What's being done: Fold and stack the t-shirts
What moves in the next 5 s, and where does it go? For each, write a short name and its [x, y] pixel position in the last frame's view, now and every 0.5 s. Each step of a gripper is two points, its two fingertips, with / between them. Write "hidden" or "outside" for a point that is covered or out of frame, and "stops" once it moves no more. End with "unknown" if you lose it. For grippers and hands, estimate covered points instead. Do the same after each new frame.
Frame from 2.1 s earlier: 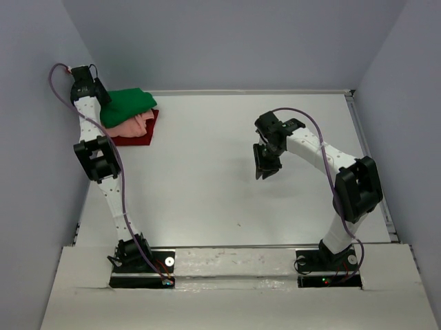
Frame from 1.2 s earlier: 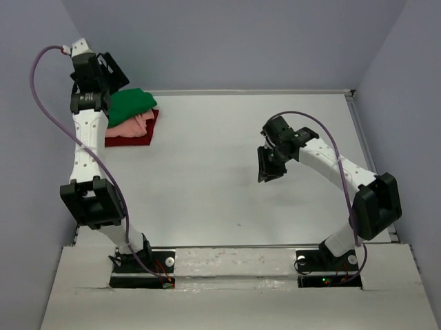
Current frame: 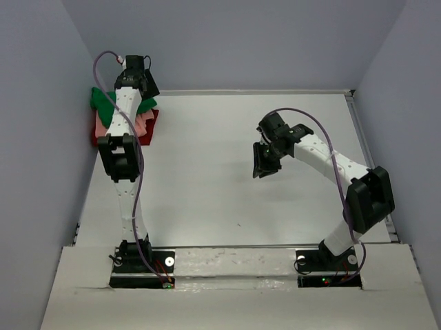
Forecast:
green t-shirt: [123, 106] [123, 106] [123, 105] [124, 106] [130, 112] [134, 114] stops
pink t-shirt: [124, 122] [124, 122] [124, 122] [125, 122] [127, 127] [130, 132] stops
dark red t-shirt: [125, 127] [125, 127] [125, 127] [125, 128] [127, 133] [130, 137] stops
robot's left gripper: [136, 102]/[152, 96] [131, 98]/[131, 98] [127, 104]/[127, 104] [131, 111]/[131, 111] [135, 121]/[135, 121] [141, 125]/[141, 125] [126, 101]/[138, 94] [122, 115]/[131, 107] [124, 124]/[133, 115] [116, 132]/[125, 124] [110, 131]/[119, 122]
robot's right gripper: [254, 176]/[259, 176] [256, 186]/[261, 186] [257, 185]/[262, 186] [257, 181]/[261, 181] [256, 177]/[261, 178] [256, 178]/[261, 178] [256, 184]/[261, 184] [252, 177]/[257, 178] [254, 179]/[259, 179] [254, 175]/[259, 175] [253, 179]/[258, 179]

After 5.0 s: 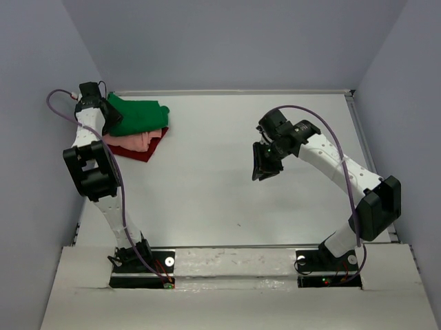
green t-shirt: [136, 115] [136, 115] [136, 115] [136, 115] [131, 115] [125, 115] [122, 117] [124, 119] stops
pink t-shirt: [132, 134] [132, 134] [132, 134] [132, 134] [129, 135] [125, 136] stops
robot's left gripper: [110, 131]/[119, 122] [106, 134]/[116, 125] [112, 130]/[115, 128] [113, 128]/[113, 128] [103, 112]/[103, 112] [95, 117]/[95, 117] [87, 124]/[90, 120] [89, 132]/[105, 118] [128, 104]/[147, 94] [151, 121]/[170, 117] [149, 122]/[164, 120]
robot's right gripper: [253, 179]/[258, 179] [253, 179]/[258, 179] [252, 180]/[257, 180] [250, 183]/[256, 183] [250, 186]/[255, 187] [252, 189]/[257, 189] [251, 189]/[256, 189] [232, 177]/[238, 178] [216, 158]/[221, 158] [230, 163]/[236, 163] [235, 165]/[240, 165]

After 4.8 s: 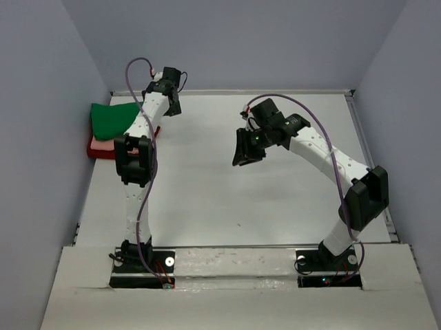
robot's left gripper: [151, 118]/[169, 116] [144, 127]/[158, 126] [137, 127]/[147, 125] [140, 129]/[140, 129] [132, 117]/[132, 117] [129, 143]/[130, 142] [132, 135]/[152, 128] [142, 118]/[142, 118] [130, 124]/[130, 124] [129, 134]/[129, 134] [135, 139]/[135, 139]
robot's right gripper: [233, 164]/[238, 164] [236, 162]/[242, 162] [237, 164]/[242, 164] [237, 166]/[242, 166] [237, 172]/[243, 172] [237, 171]/[243, 171] [237, 170]/[242, 170] [242, 174]/[247, 175] [246, 174]/[252, 174] stops

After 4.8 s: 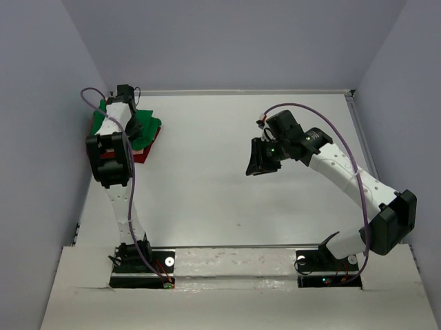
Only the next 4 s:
robot's left gripper: [134, 140]/[134, 140] [136, 136]/[136, 136] [138, 129]/[138, 129] [136, 131]/[136, 131] [124, 133]/[140, 122] [120, 119]/[137, 106] [119, 107]/[138, 94] [140, 110]/[162, 101] [151, 127]/[172, 120]
robot's right gripper: [246, 173]/[252, 173] [247, 172]/[252, 172] [245, 171]/[251, 171] [245, 171]/[251, 172] [245, 176]/[251, 176] [245, 179]/[251, 180] [245, 179]/[251, 179] [251, 174]/[258, 174] [256, 155]/[263, 155]

